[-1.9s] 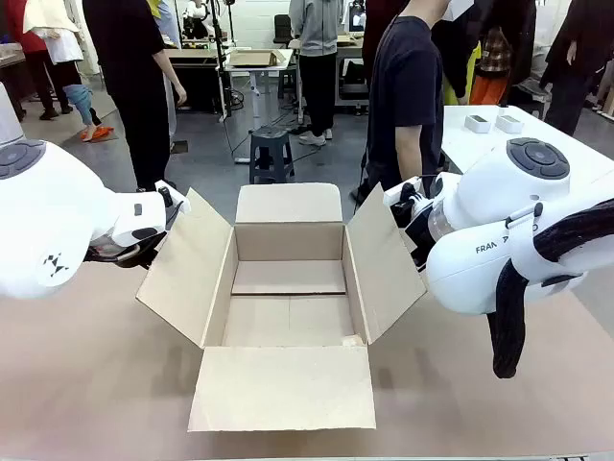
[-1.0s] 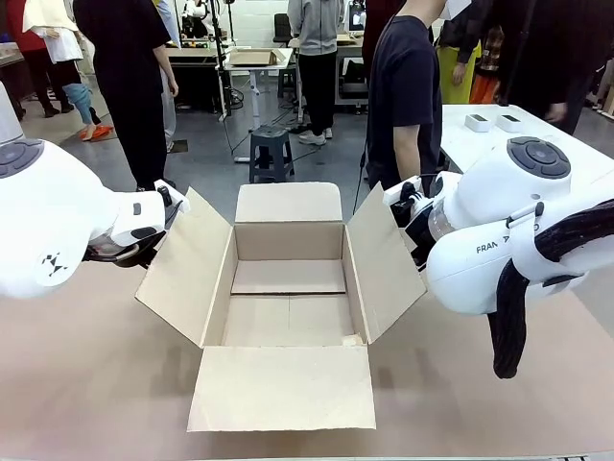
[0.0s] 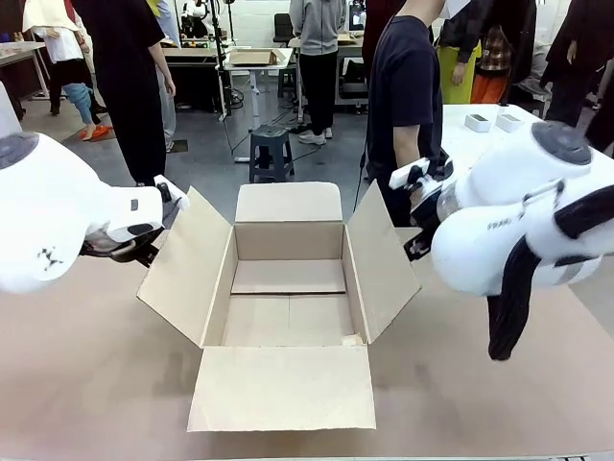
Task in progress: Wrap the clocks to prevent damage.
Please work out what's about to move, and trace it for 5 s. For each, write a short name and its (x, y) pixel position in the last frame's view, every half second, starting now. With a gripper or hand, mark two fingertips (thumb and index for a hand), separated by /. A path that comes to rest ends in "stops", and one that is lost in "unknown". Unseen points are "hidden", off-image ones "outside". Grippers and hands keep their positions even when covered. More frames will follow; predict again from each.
small white boxed clock: (509, 124) (509, 124) (510, 123) (512, 123) (519, 120) (527, 125) (534, 140) (538, 149) stops
small white boxed clock: (478, 123) (478, 123) (478, 123) (478, 123) (478, 123) (478, 123) (478, 123) (478, 123) (479, 122) (496, 120) (515, 143)
hand on the left: (427, 223)/(422, 234) (430, 222)/(424, 231) (427, 219)/(421, 228) (425, 217)/(420, 225) (432, 215)/(426, 223) (437, 216)/(431, 224) (440, 222)/(434, 231) stops
hand on the right: outside outside outside (502, 121)/(522, 112) (511, 122)/(530, 112) (518, 127)/(536, 117) (519, 136)/(539, 129) (508, 138)/(527, 132) (476, 126)/(492, 120) (485, 126)/(503, 116) (505, 146)/(525, 137)
robot's left gripper: (182, 280)/(151, 257) (96, 230)/(71, 200) (61, 214)/(34, 181) (68, 220)/(43, 187) (62, 207)/(40, 173) (40, 163)/(27, 125) (52, 163)/(41, 131) (53, 115)/(60, 95) (48, 154)/(56, 129) (29, 161)/(42, 134) (30, 159)/(43, 133)
robot's right gripper: (425, 240)/(392, 261) (507, 163)/(470, 187) (536, 148)/(496, 180) (533, 148)/(494, 178) (542, 137)/(504, 169) (580, 79)/(539, 118) (575, 80)/(534, 116) (540, 74)/(518, 86) (551, 125)/(545, 132) (569, 122)/(557, 135) (570, 120)/(558, 132)

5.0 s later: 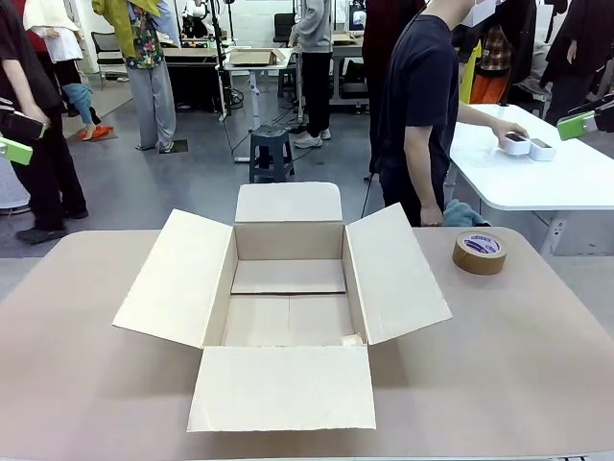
small white boxed clock: (539, 149) (539, 149) (539, 149) (539, 149) (540, 149) (540, 149) (540, 149) (540, 149) (529, 149) (523, 149) hidden
hand on the left: (442, 221)/(436, 230) (441, 223)/(436, 231) (489, 174)/(490, 180) (520, 145)/(525, 150) (524, 145)/(531, 150) (506, 162)/(510, 169) (492, 174)/(492, 183) (497, 164)/(503, 171) (489, 158)/(495, 164) (495, 146)/(501, 150) outside
hand on the right: (505, 146)/(525, 137) (504, 150)/(523, 143) (498, 144)/(511, 139) (497, 142)/(506, 137) (499, 142)/(507, 137) (464, 135)/(469, 131) outside outside outside outside outside
robot's left gripper: (30, 159)/(43, 133) (43, 162)/(52, 140) (45, 160)/(50, 149) (46, 152)/(48, 150) (45, 153)/(46, 151) (66, 151)/(66, 149) (151, 156)/(150, 155) (164, 207)/(161, 206) (162, 232)/(158, 231) (166, 229)/(162, 228) (180, 242)/(176, 241)
robot's right gripper: (570, 120)/(558, 132) (564, 125)/(553, 134) (557, 134)/(553, 137) (555, 138)/(555, 139) (560, 140)/(560, 140) (543, 118)/(543, 118) (418, 152)/(417, 152) (399, 215)/(398, 215) (402, 222)/(401, 222) (401, 229)/(400, 229) (394, 257)/(393, 257)

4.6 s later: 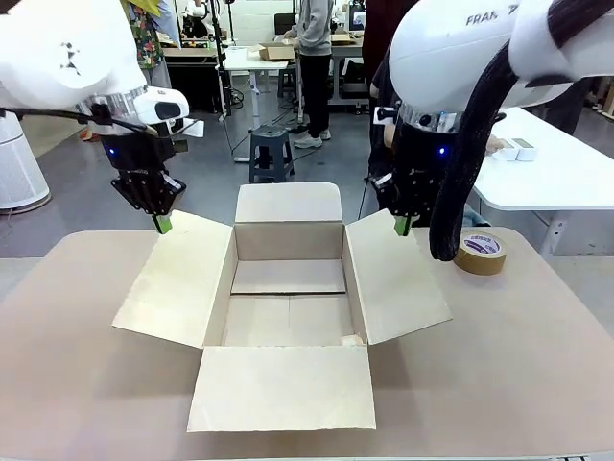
hand on the right: outside outside outside (555, 172)/(569, 170) (556, 177)/(566, 179) (561, 180)/(569, 185) (587, 180)/(598, 185) (592, 178)/(604, 184) outside outside outside
robot's left gripper: (169, 232)/(166, 231) (178, 245)/(174, 245) (172, 260)/(168, 259) (174, 270)/(170, 270) (175, 291)/(170, 290) (181, 290)/(177, 290) stops
robot's right gripper: (401, 236)/(400, 236) (394, 259)/(393, 259) (399, 270)/(398, 270) (395, 281)/(395, 281) (399, 296)/(398, 295) stops

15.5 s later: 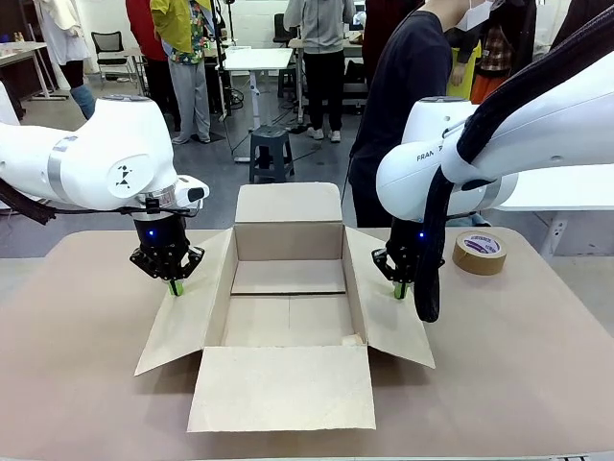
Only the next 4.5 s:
small white boxed clock: hidden hidden hidden hidden (351, 170) (315, 283) (309, 298) stops
small white boxed clock: hidden hidden hidden (386, 163) (315, 167) (276, 283) (274, 298) stops
clear bubble wrap: hidden hidden hidden (403, 161) (334, 164) (296, 275) (291, 291) stops
hand on the left: outside outside outside (367, 146)/(366, 158) (312, 143)/(299, 157) (272, 252)/(254, 265) (270, 270)/(251, 283) (251, 237)/(241, 247) (243, 214)/(239, 225) (246, 213)/(242, 225)
hand on the right: outside outside outside outside (366, 144)/(372, 158) (300, 244)/(318, 259) (298, 262)/(314, 278) (345, 239)/(358, 247) (361, 226)/(370, 233) (361, 227)/(368, 235)
robot's left gripper: (180, 292)/(176, 292) (180, 292)/(176, 292) (180, 292)/(176, 292) (180, 292)/(176, 292) (181, 290)/(177, 290) (159, 221)/(155, 220) (117, 203)/(115, 200) (115, 205)/(114, 203) (110, 206)/(110, 204) (60, 198)/(63, 196)
robot's right gripper: (399, 296)/(398, 296) (399, 296)/(398, 296) (399, 296)/(398, 296) (399, 296)/(398, 296) (399, 295)/(398, 295) (424, 240)/(423, 241) (492, 215)/(491, 216) (492, 214)/(491, 215) (489, 198)/(489, 199) (516, 211)/(517, 212)

